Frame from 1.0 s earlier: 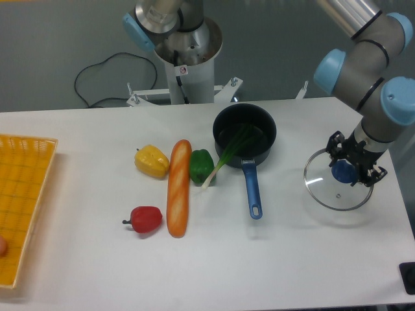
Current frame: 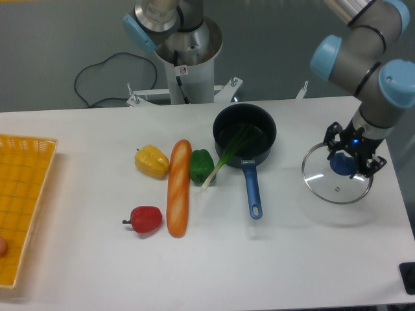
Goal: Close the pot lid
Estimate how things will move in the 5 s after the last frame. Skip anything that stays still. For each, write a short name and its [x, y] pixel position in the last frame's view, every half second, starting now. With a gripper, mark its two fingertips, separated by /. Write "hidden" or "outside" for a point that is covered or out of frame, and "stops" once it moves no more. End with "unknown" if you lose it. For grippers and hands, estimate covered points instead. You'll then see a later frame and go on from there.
glass lid with blue knob: [337, 172] [326, 163] [309, 152] [288, 138] [273, 130] [266, 128] [259, 126] [254, 126] [249, 126] [246, 127] [245, 128]
gripper: [346, 174]/[334, 163] [337, 160]/[324, 150] [319, 153]/[306, 144] [298, 137]/[285, 128] [281, 127]/[269, 118] [273, 126]/[262, 117] [265, 122]/[254, 113] [262, 123]/[251, 115] [255, 123]/[244, 115] [253, 125]/[242, 116] [252, 126]/[241, 117]

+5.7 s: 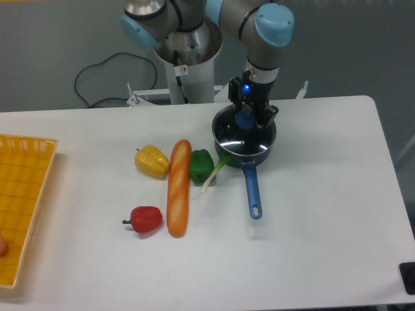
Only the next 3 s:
gripper: [251, 128]/[241, 119] [253, 129]/[239, 117] [257, 130]/[237, 114] [261, 131]/[238, 111] [289, 141]/[263, 121] [332, 154]/[303, 134] [364, 180]/[332, 157]

